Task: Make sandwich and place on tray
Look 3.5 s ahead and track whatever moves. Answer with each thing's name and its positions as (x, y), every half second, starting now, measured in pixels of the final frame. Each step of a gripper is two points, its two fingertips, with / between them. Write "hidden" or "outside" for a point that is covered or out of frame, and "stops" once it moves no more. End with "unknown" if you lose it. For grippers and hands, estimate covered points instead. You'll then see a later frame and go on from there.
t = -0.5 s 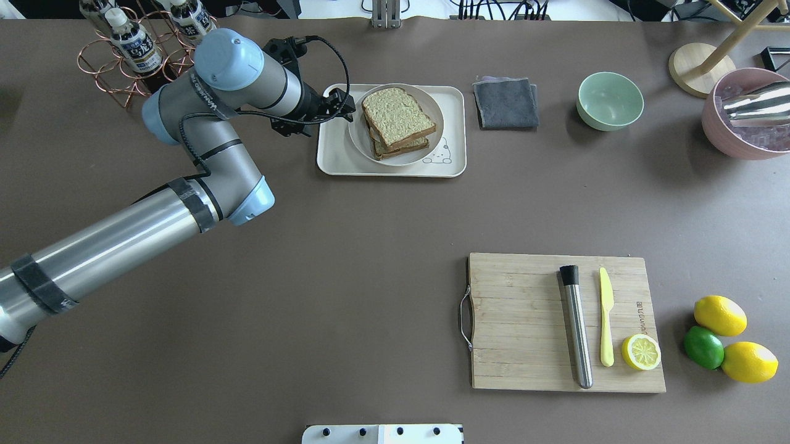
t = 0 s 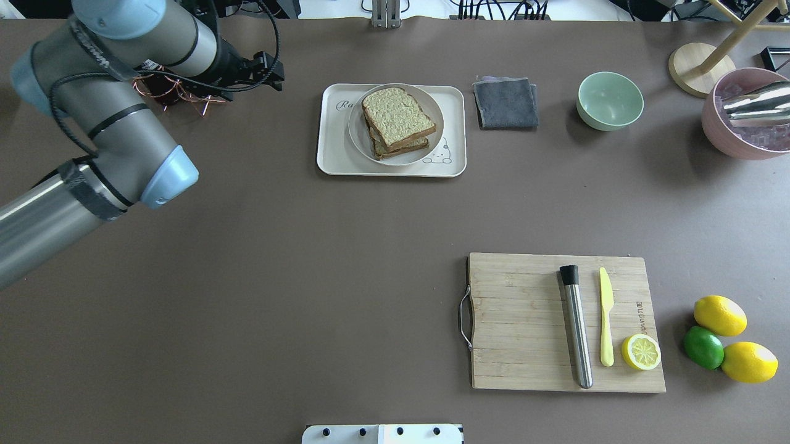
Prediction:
robot's left gripper: (233, 96)/(278, 86) (80, 73)/(134, 71) outside/(48, 105) outside outside outside outside outside

